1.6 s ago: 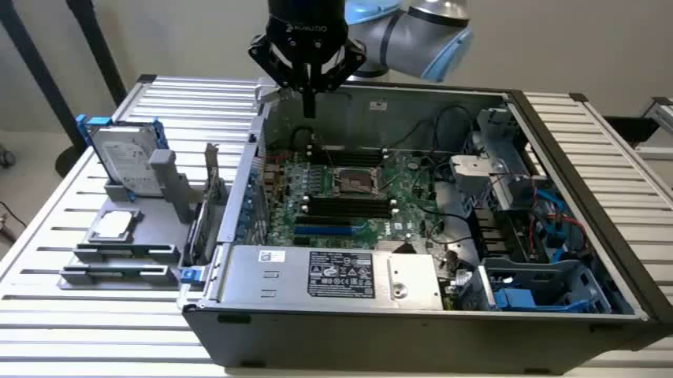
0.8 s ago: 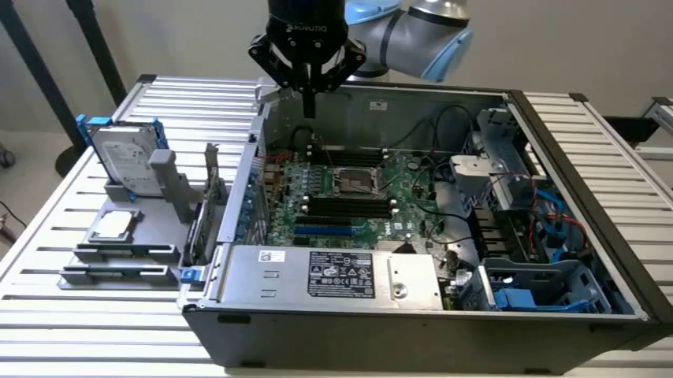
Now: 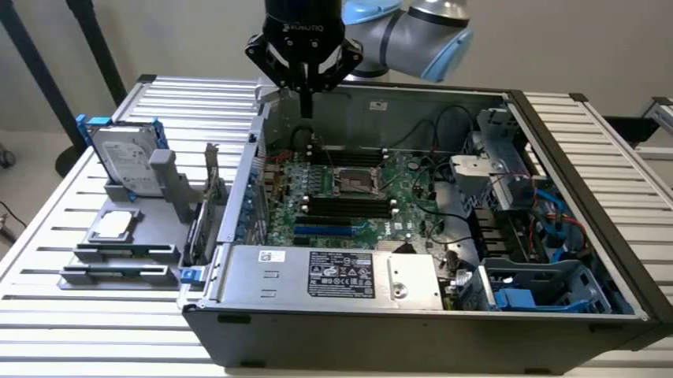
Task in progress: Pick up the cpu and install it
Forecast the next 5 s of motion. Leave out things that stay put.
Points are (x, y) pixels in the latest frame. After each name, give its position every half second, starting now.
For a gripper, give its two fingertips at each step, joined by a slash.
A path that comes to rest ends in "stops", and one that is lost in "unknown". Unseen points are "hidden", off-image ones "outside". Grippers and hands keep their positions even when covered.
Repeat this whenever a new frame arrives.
gripper: (307, 114)/(307, 114) (289, 114)/(289, 114) (271, 113)/(270, 113) (253, 113)/(252, 113) (234, 114)/(234, 114) (216, 115)/(215, 115) (197, 115)/(197, 115) (179, 116)/(178, 116) (160, 117)/(160, 117) (142, 118)/(142, 118) (124, 119)/(123, 119)

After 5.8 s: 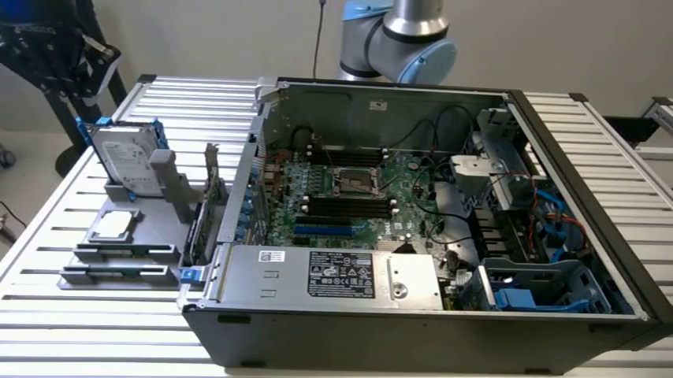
gripper: (95, 121)/(95, 121) (82, 123)/(81, 123) (73, 122)/(73, 122) (73, 122)/(73, 122) (73, 122)/(73, 122) (77, 123)/(69, 122) (84, 124)/(61, 122) (90, 126)/(54, 124) (93, 131)/(53, 130) (95, 136)/(55, 136) (97, 142)/(58, 142)

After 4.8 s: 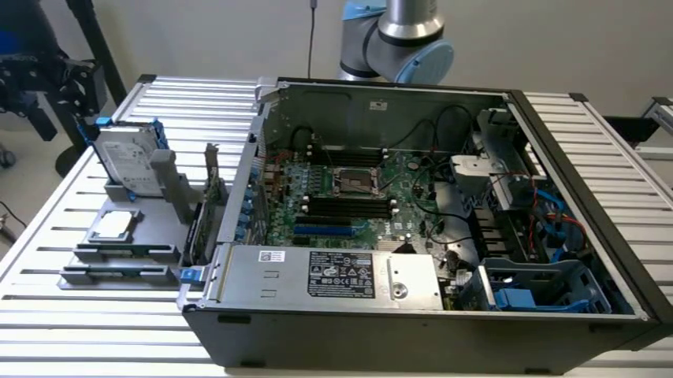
gripper: (96, 139)/(57, 139) (99, 145)/(60, 145) (101, 150)/(63, 150) (104, 156)/(66, 156) (108, 160)/(66, 161) (111, 166)/(68, 166) (113, 171)/(71, 171) (115, 176)/(74, 176) (117, 181)/(76, 181) (119, 185)/(79, 186) (121, 190)/(81, 191)

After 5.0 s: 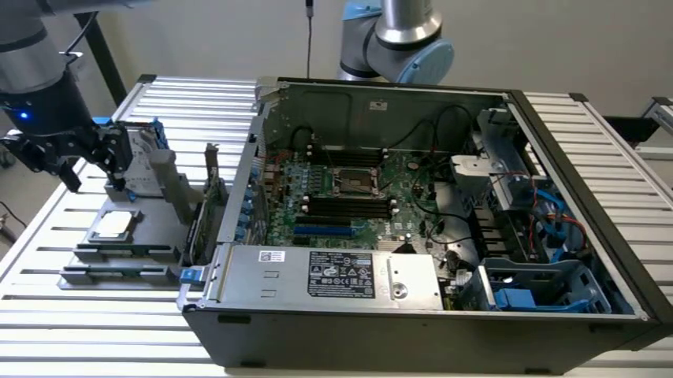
gripper: (121, 190)/(81, 191) (122, 196)/(82, 197) (123, 201)/(84, 202) (124, 208)/(84, 209) (124, 215)/(86, 216) (126, 219)/(88, 220) (129, 222)/(91, 223) stops

